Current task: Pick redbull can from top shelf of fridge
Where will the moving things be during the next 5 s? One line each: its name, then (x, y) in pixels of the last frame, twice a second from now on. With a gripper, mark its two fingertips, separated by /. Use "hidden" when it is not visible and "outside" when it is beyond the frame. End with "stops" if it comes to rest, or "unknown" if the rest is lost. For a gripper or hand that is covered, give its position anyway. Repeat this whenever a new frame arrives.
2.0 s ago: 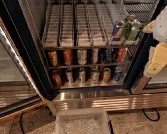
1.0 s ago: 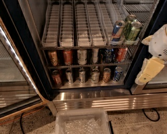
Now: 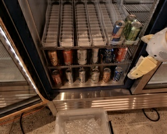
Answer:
robot gripper: (129, 77)/(141, 38) (128, 69)/(145, 33) (125, 56)/(149, 23) (122, 54)/(144, 23) (123, 51)/(141, 26) (124, 47)/(135, 32) (126, 42)/(129, 37) (119, 45)/(133, 32) (118, 44)/(132, 32) (119, 39)/(126, 33) (117, 38)/(126, 31)

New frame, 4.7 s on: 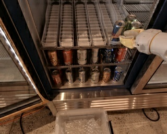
robot gripper: (120, 37)/(124, 33) (116, 38)/(126, 30) (116, 36)/(123, 31) (118, 34)/(121, 32) (118, 35)/(124, 31) (118, 37)/(130, 29) (117, 39)/(135, 27) (120, 40)/(135, 29) (122, 40)/(134, 31) (123, 39)/(131, 33) (119, 38)/(127, 33)

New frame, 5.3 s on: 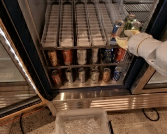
blue and silver Red Bull can: (117, 32) (117, 32) (117, 32) (117, 32) (117, 32) (117, 31) (116, 31) (116, 31) (115, 30) stops
robot gripper: (116, 37)/(124, 32) (117, 37)/(124, 32) (117, 37)/(124, 32) (116, 38)/(126, 32) (115, 38)/(127, 31) (112, 37)/(124, 29) (108, 35)/(120, 27) (107, 34)/(119, 27) (107, 34)/(118, 27) (106, 33)/(118, 27) (106, 33)/(116, 27)

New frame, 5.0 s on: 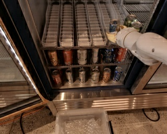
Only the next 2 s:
blue and silver Red Bull can: (114, 30) (114, 30) (115, 28) (117, 23) (120, 19)
robot gripper: (106, 33)/(116, 27) (107, 32)/(117, 27) (108, 30)/(118, 25) (108, 24)/(120, 20) (111, 19)/(123, 15)

